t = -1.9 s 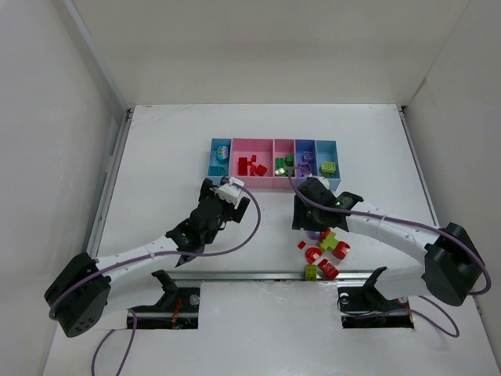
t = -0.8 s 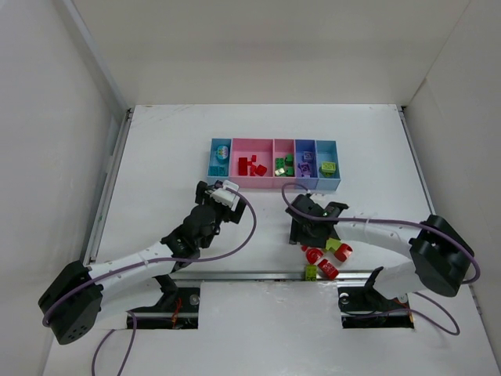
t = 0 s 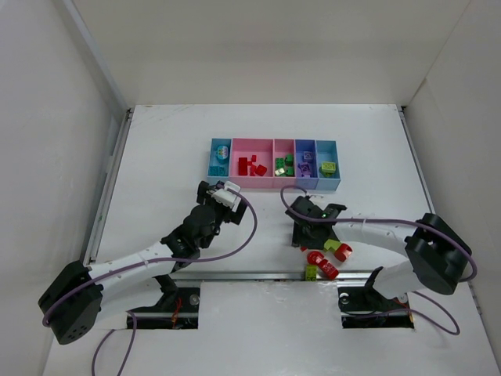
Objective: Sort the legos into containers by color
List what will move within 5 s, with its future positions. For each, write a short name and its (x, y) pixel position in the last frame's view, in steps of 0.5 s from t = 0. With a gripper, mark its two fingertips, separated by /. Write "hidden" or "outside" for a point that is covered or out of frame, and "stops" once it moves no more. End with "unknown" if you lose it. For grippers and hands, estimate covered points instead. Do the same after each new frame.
tiny red lego: (303, 248) (301, 249) (296, 246) hidden (261, 157) (261, 154) stops
long lime lego: (330, 242) (330, 242) (330, 242) (330, 242) (330, 242) (330, 242) (330, 242) (330, 242) (330, 242) (330, 241) (314, 211)
small lime lego: (335, 245) (335, 245) (335, 245) (335, 245) (335, 245) (335, 245) (335, 245) (335, 245) (335, 245) (335, 245) (318, 215)
red oval lego with flower print: (343, 251) (343, 251) (343, 251) (343, 251) (343, 251) (343, 251) (343, 251) (343, 251) (343, 251) (343, 251) (325, 221)
robot's right gripper: (295, 245)/(308, 246) (297, 245)/(301, 246) (295, 241)/(297, 241) (272, 197)/(274, 197) (256, 154)/(263, 154) (257, 155)/(282, 151) (307, 212)/(332, 208) (307, 230)/(331, 222) (306, 234)/(330, 225) (315, 237)/(332, 231) (298, 202)/(315, 197)

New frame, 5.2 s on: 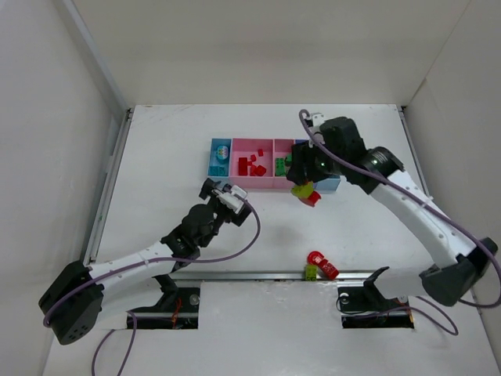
purple oval lego: hidden hidden (293, 179) (299, 174) (305, 170) (311, 166) (308, 164) (305, 160) (305, 155) stops
long lime lego: (301, 188) (296, 194) (291, 200) hidden hidden hidden hidden hidden hidden (275, 199) (276, 208)
small lime lego: (305, 192) hidden hidden hidden hidden (364, 227) (364, 227) (364, 227) (364, 227) (364, 227) hidden
red oval lego with flower print: (310, 198) hidden hidden hidden hidden (373, 226) (373, 226) (373, 226) (373, 226) hidden hidden
robot's left gripper: (221, 181)/(246, 199) (272, 167)/(284, 200) (293, 179)/(291, 215) (299, 180)/(298, 212) (289, 185)/(291, 208) (268, 190)/(275, 210) (260, 193)/(269, 212) (260, 193)/(269, 212) (268, 198)/(274, 219) (278, 193)/(282, 215) (279, 198)/(282, 220)
robot's right gripper: (288, 176)/(304, 171) (277, 172)/(289, 160) (284, 192)/(292, 174) (280, 202)/(285, 183) (278, 196)/(284, 178) (291, 161)/(307, 157) (295, 160)/(311, 161) (290, 152)/(313, 151) (280, 214)/(286, 194) (279, 220)/(282, 204) (273, 206)/(273, 206)

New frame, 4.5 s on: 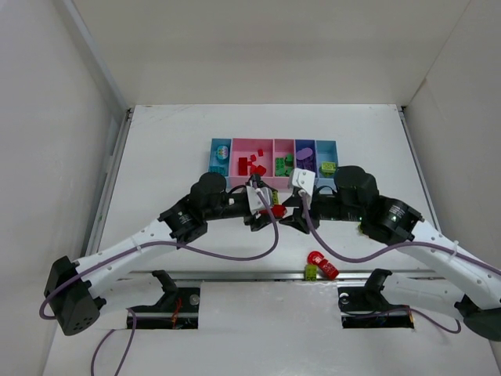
red curved lego: (276, 211) (274, 206) (279, 194) (279, 169) (248, 159) hidden (262, 161) hidden hidden hidden (262, 161)
long lime lego: (275, 199) (276, 208) (272, 210) (251, 208) (250, 208) (268, 182) (304, 149) (322, 142) (325, 158) stops
robot's left gripper: (278, 194)/(282, 216) (279, 198)/(282, 220) (274, 194)/(280, 215) (250, 196)/(261, 214) (253, 198)/(257, 219) (261, 177)/(267, 196) (317, 133)/(319, 145) (325, 140)/(331, 151) (326, 134)/(334, 152) (324, 141)/(330, 162) (289, 130)/(298, 158)
robot's right gripper: (278, 220)/(281, 204) (273, 206)/(273, 206) (285, 191)/(286, 190) (289, 167)/(290, 166) (255, 158)/(256, 157) (256, 149)/(271, 141) (333, 114)/(359, 118) (337, 132)/(362, 136) (341, 136)/(368, 139) (354, 135)/(383, 140) (371, 126)/(397, 138)

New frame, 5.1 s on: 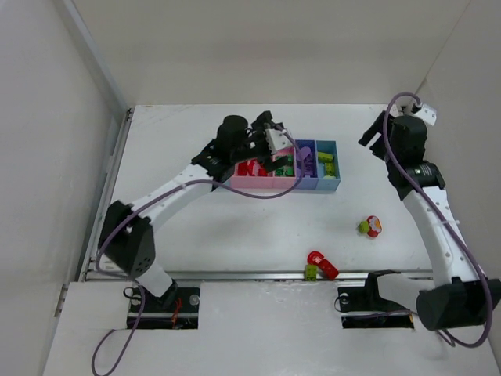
robot's left gripper: (278, 127)/(288, 156) (233, 139)/(250, 161) (232, 140)/(250, 162) (232, 139)/(250, 161) (232, 139)/(250, 161) (231, 139)/(250, 161) (232, 139)/(250, 161) (237, 142)/(248, 166) (269, 139)/(269, 168) (281, 145)/(279, 167) (283, 143)/(285, 162)
robot's right gripper: (368, 133)/(390, 146) (363, 197)/(375, 220) (362, 225)/(368, 241) (364, 229)/(368, 237) (367, 223)/(376, 242) (372, 226)/(376, 233) (351, 201)/(359, 207) (317, 172)/(327, 170) (290, 168)/(297, 160) (286, 164)/(293, 155) (287, 163)/(294, 155)

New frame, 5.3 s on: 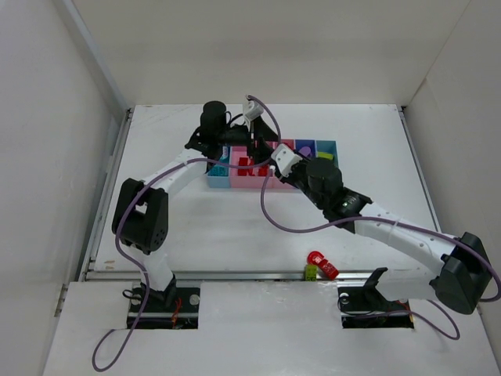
red oval lego with flower print: (282, 148) (279, 147) (263, 136) (256, 152) (255, 166) stops
robot's left gripper: (281, 139)/(285, 158) (283, 151)/(283, 156) (261, 127)/(265, 132) (246, 137)/(262, 151) (240, 138)/(257, 156) (237, 133)/(255, 152) (216, 129)/(239, 149) (218, 160)/(242, 180) (218, 191)/(240, 212) (218, 187)/(241, 208) (218, 186)/(241, 208)
robot's right gripper: (285, 163)/(292, 155) (282, 163)/(288, 155) (306, 161)/(315, 156) (324, 150)/(333, 148) (332, 153)/(342, 153) (323, 152)/(349, 152) (301, 194)/(327, 189) (304, 249)/(331, 251) (303, 253)/(328, 256) (303, 250)/(324, 254) (300, 254)/(321, 258)

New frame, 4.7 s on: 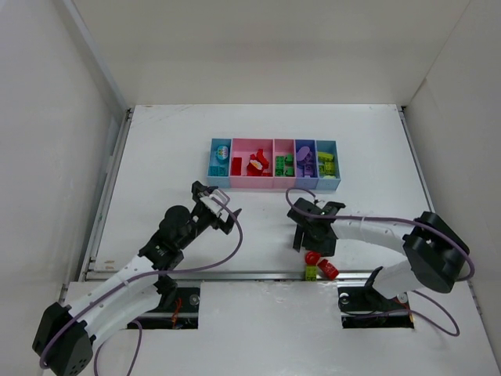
red arch lego: (312, 258) (311, 258) (305, 248) (276, 191) (259, 157) stops
robot's left gripper: (218, 187)/(241, 208) (218, 186)/(241, 208) (215, 185)/(238, 206) (193, 180)/(222, 193) (189, 179)/(218, 191) (191, 178)/(219, 191) (192, 177)/(221, 191) (194, 177)/(222, 192) stops
robot's right gripper: (300, 250)/(321, 255) (301, 255)/(319, 259) (299, 243)/(311, 245) (256, 165)/(268, 166) (256, 154)/(281, 154) (304, 226)/(330, 237) (321, 247)/(339, 271) (321, 260)/(337, 283) (315, 260)/(328, 277) (314, 250)/(332, 269) (287, 229)/(315, 224)

